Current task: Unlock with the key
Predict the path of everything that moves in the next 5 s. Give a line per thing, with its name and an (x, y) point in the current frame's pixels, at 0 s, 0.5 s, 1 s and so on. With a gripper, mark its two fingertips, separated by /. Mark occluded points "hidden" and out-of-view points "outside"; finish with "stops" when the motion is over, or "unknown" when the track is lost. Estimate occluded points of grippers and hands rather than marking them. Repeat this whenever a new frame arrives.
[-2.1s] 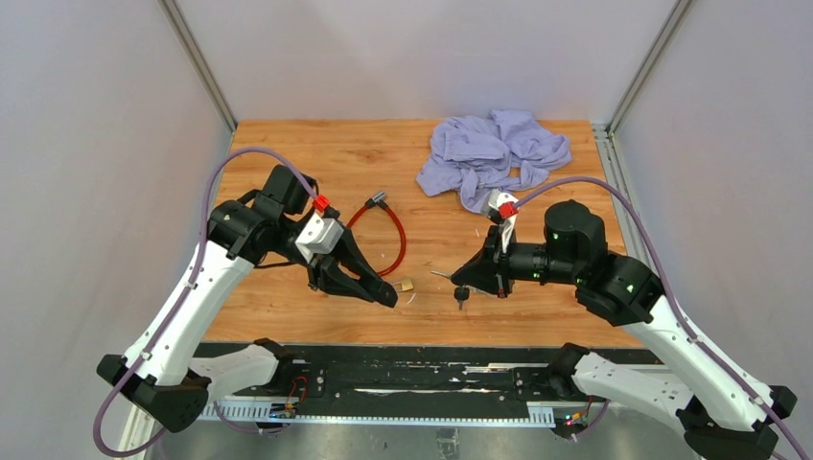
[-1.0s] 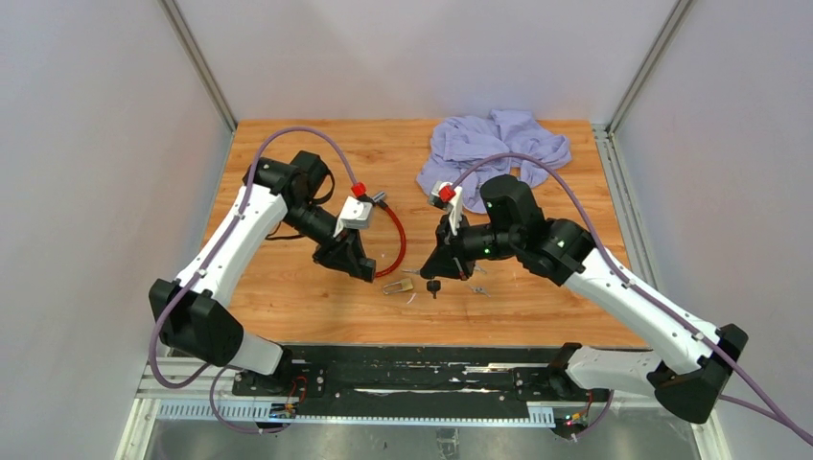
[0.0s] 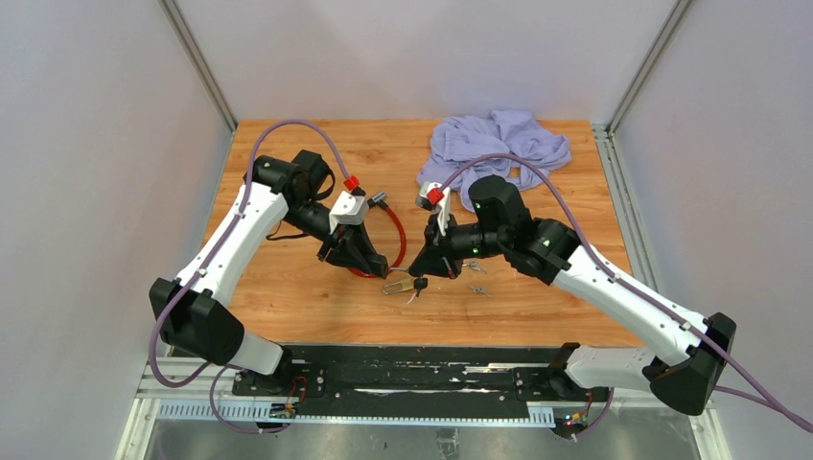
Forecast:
black padlock: (373, 264) (373, 264) (373, 264) (373, 264) (375, 264) (376, 263) (375, 258) (374, 247) (378, 254) stops
robot's left gripper: (377, 260)/(373, 270) (377, 260)/(373, 270) (377, 261)/(373, 271) (378, 262)/(373, 271) (377, 262)/(373, 272) (380, 260)/(375, 269) (378, 259)/(375, 267) (378, 245)/(377, 254) (383, 251)/(381, 261) stops

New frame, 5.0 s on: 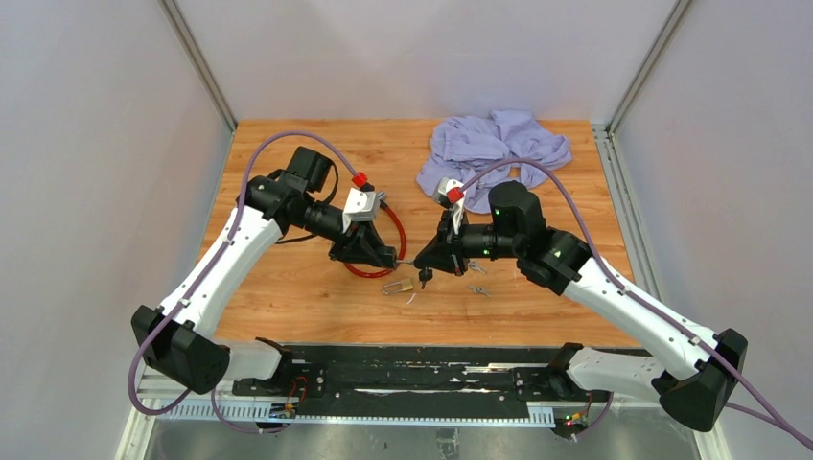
robot's right gripper: (415, 260)/(415, 259) (415, 257)/(415, 257) (413, 259)/(414, 258) (415, 261)/(415, 260) (415, 260)/(416, 259) (412, 259)/(413, 258) (415, 258)/(415, 258) (410, 257)/(410, 256) (408, 253)/(408, 253) (399, 250)/(399, 249) (407, 265)/(412, 250)

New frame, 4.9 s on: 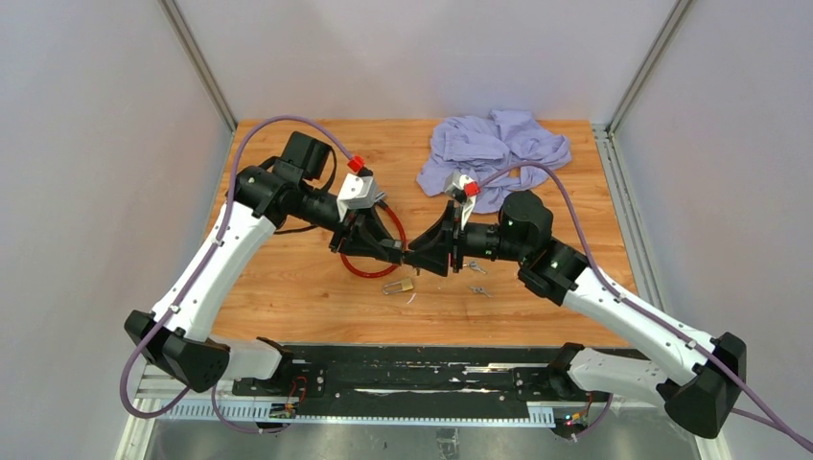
black padlock: (387, 250) (387, 254) (386, 255) (384, 247) (387, 241) (399, 235) (404, 233) (401, 242) (401, 246) (401, 241) (399, 233)
black-headed keys: (413, 260) (414, 269) (408, 271) (405, 264) (408, 258) (421, 248) (426, 248) (423, 238) (420, 232) stops
robot's left gripper: (393, 245)/(390, 256) (393, 249)/(389, 260) (391, 251)/(388, 262) (387, 240)/(386, 252) (388, 233)/(388, 245) (405, 227)/(405, 236) (408, 226)/(407, 234) (393, 210)/(394, 243) (380, 234)/(383, 265) (395, 251)/(396, 261) (390, 249)/(391, 254)
robot's right gripper: (404, 258)/(407, 247) (414, 265)/(417, 255) (411, 260)/(411, 259) (406, 251)/(406, 250) (406, 243)/(407, 243) (412, 254)/(417, 237) (404, 247)/(406, 240) (407, 249)/(410, 244) (408, 249)/(411, 244) (404, 243)/(408, 239) (404, 236)/(408, 233)

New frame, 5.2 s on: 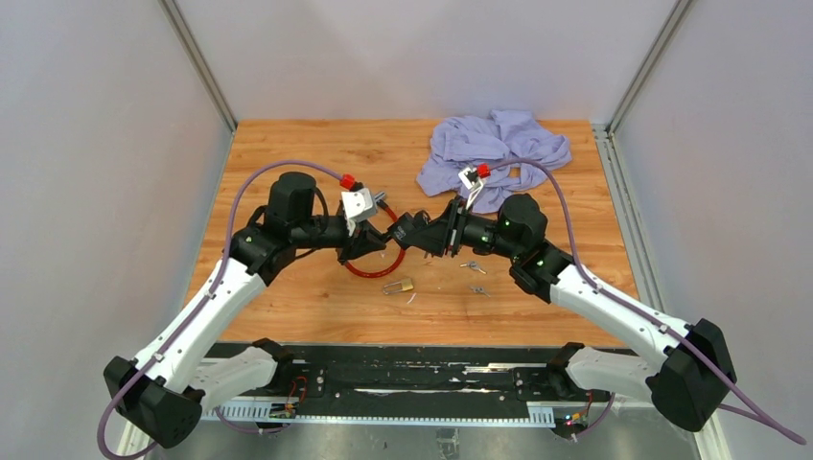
black padlock: (399, 231) (415, 234) (444, 220) (445, 217) (445, 217) (448, 229) (448, 239) (441, 242) (436, 240) (435, 241) (431, 237)
black-headed keys: (423, 233) (435, 241) (462, 215) (462, 215) (461, 220) (463, 238) (457, 254) (447, 261) stops
robot's left gripper: (386, 241)/(387, 245) (385, 225)/(385, 229) (371, 178)/(375, 219) (348, 183)/(364, 219) (345, 191)/(363, 227) (345, 195)/(363, 230) (345, 200)/(364, 234) (346, 203)/(364, 236) (345, 203)/(364, 236) (331, 196)/(355, 225) (324, 194)/(351, 220)
robot's right gripper: (404, 237)/(408, 234) (407, 245)/(412, 245) (453, 219)/(458, 223) (447, 216)/(453, 219) (442, 218)/(447, 220) (446, 233)/(451, 235) (446, 246)/(450, 249) (436, 260)/(441, 262) (435, 245)/(452, 249) (442, 237)/(449, 238) (432, 249)/(437, 249)

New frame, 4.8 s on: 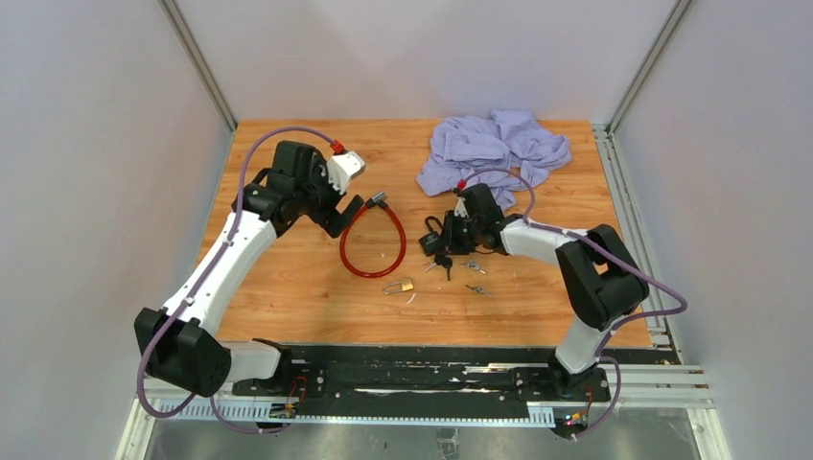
small silver keys: (473, 267) (473, 267) (473, 267) (473, 267) (472, 266) (472, 264) (472, 264) (469, 258) (466, 245) (465, 240) (464, 238)
robot's left gripper: (325, 195)/(351, 222) (322, 195)/(349, 218) (321, 195)/(348, 217) (324, 194)/(350, 217) (325, 194)/(351, 217) (329, 196)/(354, 219) (334, 207)/(357, 229) stops
robot's right gripper: (435, 251)/(439, 252) (436, 232)/(456, 232) (466, 265)/(489, 262) (467, 267)/(482, 264) (468, 265)/(477, 263) (469, 263)/(470, 262) (467, 259)/(470, 258) (463, 259)/(472, 258) (467, 257)/(469, 257) (460, 235)/(474, 232) (464, 240)/(475, 237)

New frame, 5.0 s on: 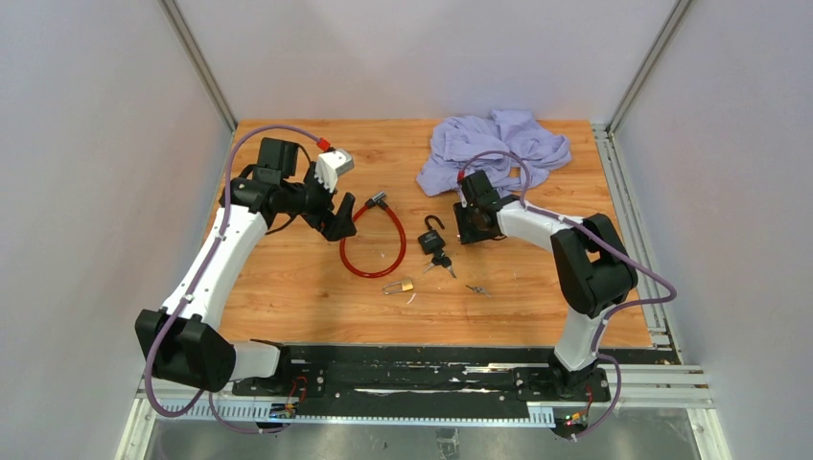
robot's right gripper: (464, 240)/(475, 237) (466, 238)/(468, 237) (464, 242)/(469, 241) (460, 231)/(466, 230) (465, 230)/(469, 230) (463, 234)/(468, 233) (461, 234)/(469, 233) (458, 229)/(467, 227) (459, 230)/(463, 230) (464, 229)/(464, 229) (460, 223)/(471, 222)

